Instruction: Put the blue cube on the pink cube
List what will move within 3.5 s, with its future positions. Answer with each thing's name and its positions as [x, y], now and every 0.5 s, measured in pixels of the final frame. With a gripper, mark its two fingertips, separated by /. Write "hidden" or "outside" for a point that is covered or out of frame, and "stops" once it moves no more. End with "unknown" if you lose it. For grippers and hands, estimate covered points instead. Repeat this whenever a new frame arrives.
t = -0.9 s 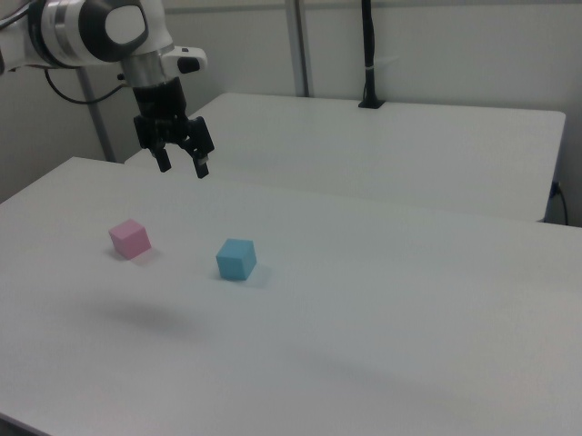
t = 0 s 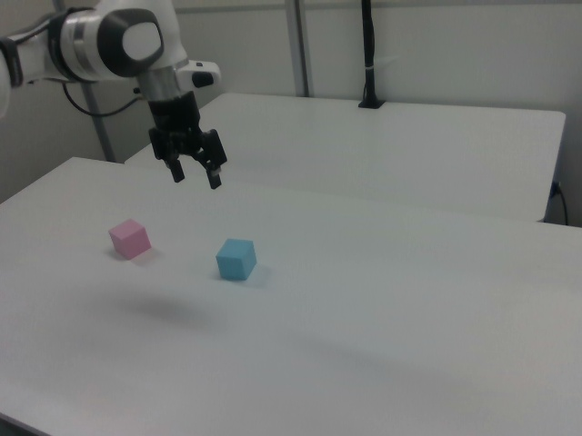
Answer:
blue cube: [236, 260] [236, 260] [235, 259] [220, 254] [166, 235] [112, 215] stops
gripper: [217, 186]/[183, 181] [246, 232]/[212, 230] [250, 254]/[214, 255] [237, 255]/[216, 255] [158, 213]/[140, 211] [122, 218]/[106, 214] [129, 216]/[107, 211] [144, 184]/[116, 179]

